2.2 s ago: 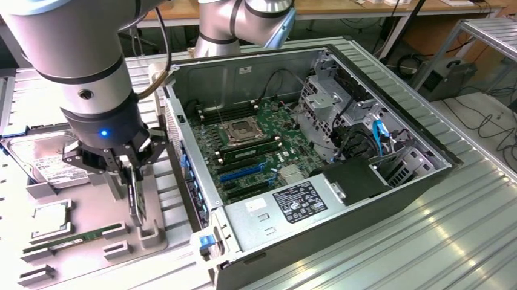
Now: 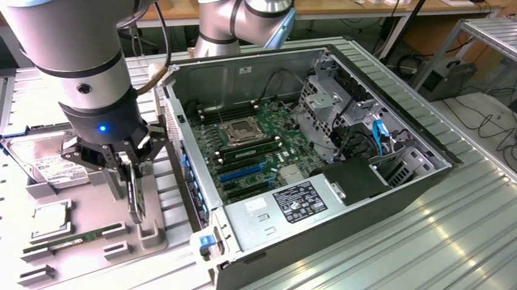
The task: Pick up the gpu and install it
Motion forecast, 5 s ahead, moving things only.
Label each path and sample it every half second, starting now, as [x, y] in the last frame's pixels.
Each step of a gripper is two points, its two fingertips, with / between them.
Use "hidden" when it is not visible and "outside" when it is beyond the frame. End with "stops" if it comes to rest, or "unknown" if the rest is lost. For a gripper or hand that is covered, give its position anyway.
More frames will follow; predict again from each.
gripper: [187, 160]/[177, 161] [187, 158]/[177, 159] [187, 157]/[177, 158] [186, 156]/[177, 157] [186, 154]/[176, 155] [186, 154]/[176, 155] [186, 153]/[176, 154] [186, 152]/[176, 153] [186, 151]/[176, 152] stops

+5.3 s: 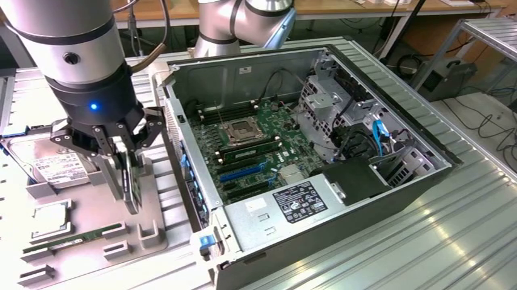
graphics card: [132, 182] [131, 181] [131, 180] [130, 179] [130, 178] [129, 177] [128, 175] [127, 174] stops
gripper: [185, 147]/[175, 148] [185, 146]/[175, 147] [185, 145]/[175, 146] [185, 144]/[175, 145] [185, 143]/[174, 144] [184, 141]/[174, 142] [184, 140]/[174, 141] [184, 138]/[174, 139] [184, 137]/[173, 138] stops

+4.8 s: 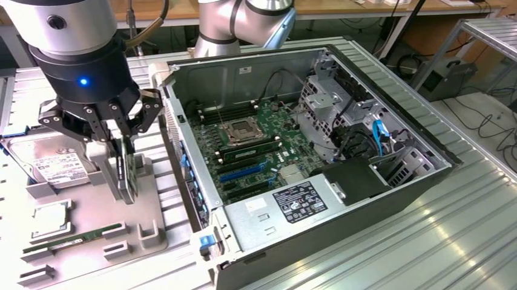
graphics card: [126, 171] [126, 170] [126, 168] [125, 167] [124, 164] [124, 162] [123, 160] [122, 158] [122, 155] stops
gripper: [184, 134]/[173, 135] [183, 133]/[173, 134] [183, 132]/[173, 132] [183, 130]/[172, 131] [183, 128]/[172, 129] [182, 125]/[171, 126] [182, 123]/[171, 123] [182, 120]/[171, 121] [181, 118]/[170, 119] [181, 117]/[170, 117] [181, 114]/[170, 115]

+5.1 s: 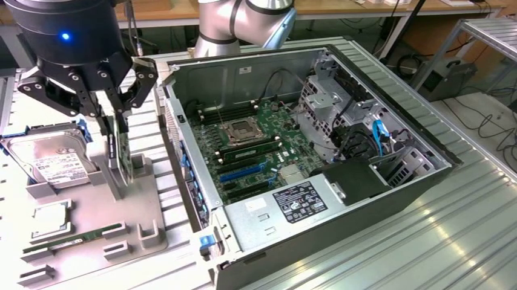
graphics card: [120, 151] [120, 149] [119, 146] [118, 143] [117, 142] [117, 141] [117, 139] [116, 137] [115, 134] stops
gripper: [181, 114]/[169, 114] [180, 111]/[169, 112] [180, 108]/[168, 108] [180, 105]/[168, 106] [180, 104]/[168, 105] [179, 103]/[168, 104] [179, 102]/[167, 102] [179, 99]/[167, 100] [178, 95]/[166, 96] stops

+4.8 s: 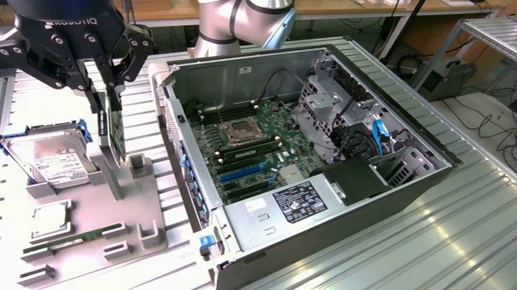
graphics card: [113, 130] [114, 130] [117, 131] [121, 131] [126, 131] [131, 131] [133, 130] [135, 130] stops
gripper: [178, 92]/[166, 93] [178, 92]/[166, 93] [180, 92]/[168, 93] [184, 92]/[172, 92] [189, 91]/[177, 92] [193, 91]/[181, 92] [195, 91]/[183, 91] [196, 91]/[184, 91] stops

